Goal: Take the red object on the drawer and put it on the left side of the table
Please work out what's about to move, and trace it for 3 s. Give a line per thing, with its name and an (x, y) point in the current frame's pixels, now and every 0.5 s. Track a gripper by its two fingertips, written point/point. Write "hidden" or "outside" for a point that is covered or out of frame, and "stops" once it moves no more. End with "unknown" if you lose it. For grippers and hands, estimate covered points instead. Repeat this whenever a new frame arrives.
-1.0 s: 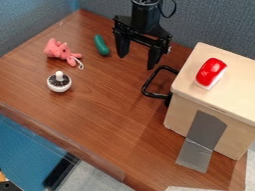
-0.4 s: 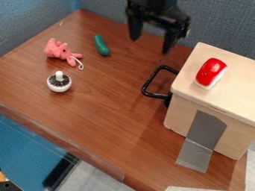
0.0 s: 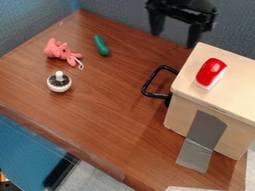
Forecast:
red and white toy sushi: (211, 73) (211, 73) (211, 73) (200, 72) (162, 75) (123, 97) (108, 118)
black robot gripper: (156, 35)/(190, 48) (186, 49)/(221, 64) (192, 65)/(225, 82) (190, 69)/(211, 80) (153, 72)/(173, 83) (115, 94)/(134, 106) (100, 114)/(118, 126)

